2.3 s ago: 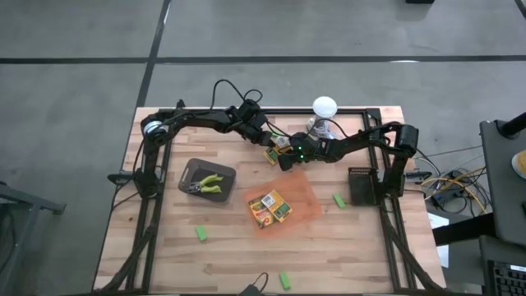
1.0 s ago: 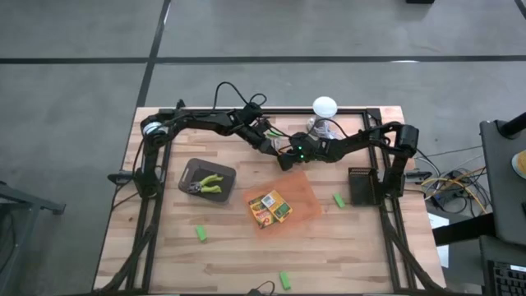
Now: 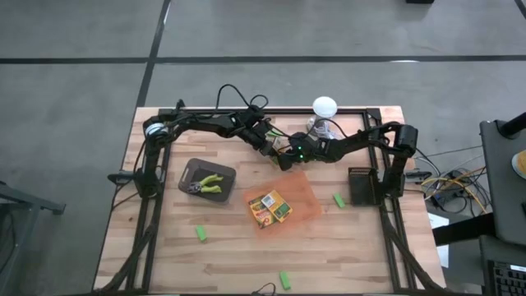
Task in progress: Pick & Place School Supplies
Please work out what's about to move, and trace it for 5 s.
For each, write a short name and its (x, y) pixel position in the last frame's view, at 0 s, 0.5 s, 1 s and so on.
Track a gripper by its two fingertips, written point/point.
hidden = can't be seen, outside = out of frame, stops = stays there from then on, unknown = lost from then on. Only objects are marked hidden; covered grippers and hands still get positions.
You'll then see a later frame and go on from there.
robot's right gripper: (282, 156)/(283, 156) (282, 156)/(283, 156) (282, 156)/(283, 156) (282, 156)/(283, 156) (282, 156)/(283, 156) (282, 156)/(283, 156) (282, 156)/(283, 156) (282, 156)/(283, 156) (282, 154)/(283, 153) (286, 151)/(287, 151) (301, 147)/(302, 146)

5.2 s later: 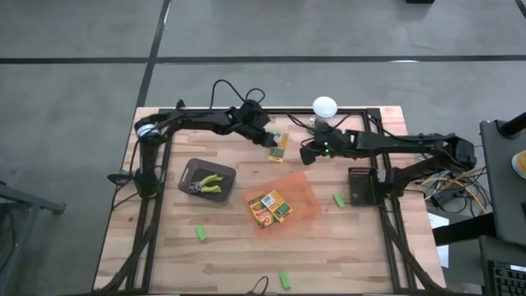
yellow crayon box: (278, 146) (279, 137) (277, 168) (275, 188) (275, 199) (275, 198) (275, 200) (273, 198) (270, 193) stops
robot's left gripper: (275, 145)/(277, 145) (277, 136)/(278, 137) (276, 169)/(277, 170) (274, 192)/(275, 194) (271, 199)/(272, 200) (273, 196)/(273, 198) (271, 197)/(272, 199) (271, 198)/(272, 200) (262, 181)/(264, 182) (262, 193)/(263, 195) (267, 194)/(268, 196)
robot's right gripper: (307, 145)/(308, 145) (309, 146)/(310, 146) (313, 149)/(314, 148) (320, 148)/(321, 148) stops

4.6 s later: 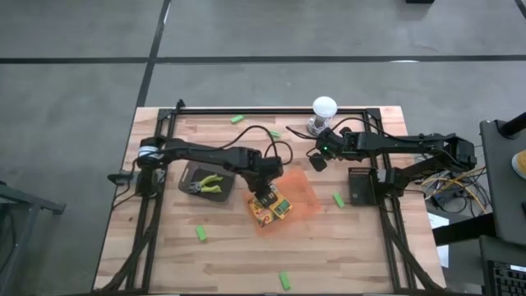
robot's left gripper: (263, 194)/(264, 196) (269, 193)/(270, 195) (269, 191)/(273, 195) (263, 187)/(268, 192) (273, 167)/(279, 172) (277, 143)/(282, 149) (264, 125)/(270, 132) (268, 111)/(270, 118) (242, 106)/(247, 111) (235, 105)/(241, 110) (233, 114)/(239, 118)

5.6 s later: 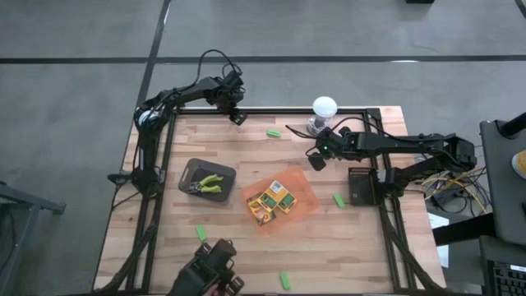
green eraser: hidden hidden hidden hidden hidden hidden (248, 100) (263, 103) (277, 113) (278, 125) (278, 127)
robot's left gripper: (231, 114)/(236, 119) (231, 116)/(236, 120) (232, 117)/(237, 121) (232, 120)/(237, 124) (234, 122)/(237, 125) (234, 122)/(237, 124) (239, 106)/(241, 108) (254, 104)/(256, 106) (273, 117)/(274, 121) (273, 126)/(273, 130) (272, 130)/(273, 133)

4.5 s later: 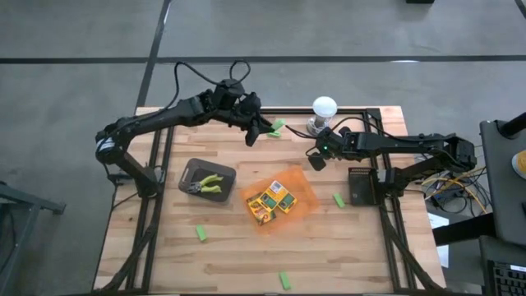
green eraser: (278, 125) (278, 127) (278, 127) (276, 131) (276, 136) (278, 140) stops
robot's left gripper: (273, 126)/(273, 130) (272, 130)/(273, 133) (272, 130)/(273, 133) (268, 135)/(269, 138) (271, 140)/(271, 144) stops
robot's right gripper: (320, 147)/(321, 147) (316, 145)/(317, 145) (316, 144)/(317, 143) (319, 125)/(320, 125) (326, 144)/(326, 143) (319, 138)/(320, 137) (318, 140)/(318, 137) (316, 140)/(317, 137) (316, 148)/(316, 141) (317, 153)/(316, 142) (316, 140)/(319, 129)

